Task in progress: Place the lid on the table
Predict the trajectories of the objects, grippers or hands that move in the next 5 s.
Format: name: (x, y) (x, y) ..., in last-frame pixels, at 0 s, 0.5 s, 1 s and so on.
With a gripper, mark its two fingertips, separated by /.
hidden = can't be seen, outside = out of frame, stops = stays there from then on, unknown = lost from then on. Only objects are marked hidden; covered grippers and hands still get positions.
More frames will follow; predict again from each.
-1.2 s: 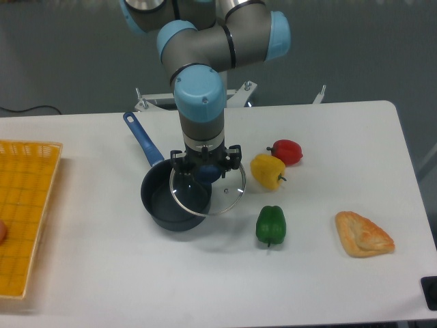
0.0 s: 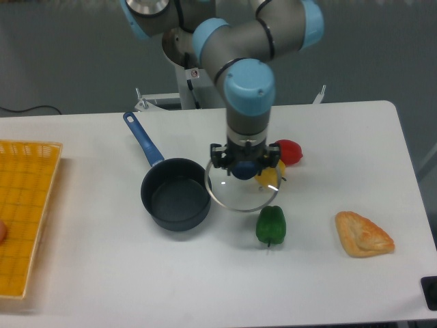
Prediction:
glass lid with blue knob: (242, 182) (275, 177) (307, 172) (326, 173) (346, 174) (356, 175) (356, 176) (356, 178) stops
gripper: (257, 172)/(229, 172) (294, 166)/(268, 164) (323, 165)/(297, 161) (345, 168)/(319, 163) (367, 170)/(341, 165) (374, 170)/(349, 165) (371, 172)/(347, 166) (371, 175)/(346, 169) stops

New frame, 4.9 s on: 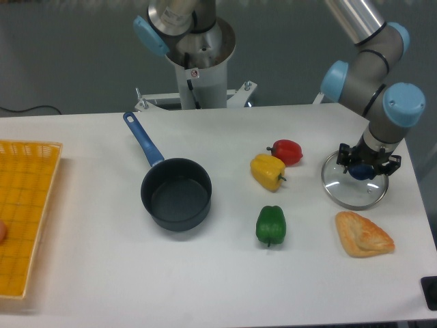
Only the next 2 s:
gripper: (370, 176)/(346, 170) (371, 176)/(345, 170) (372, 176)/(344, 170) (380, 172)/(345, 165) (384, 164)/(347, 153)

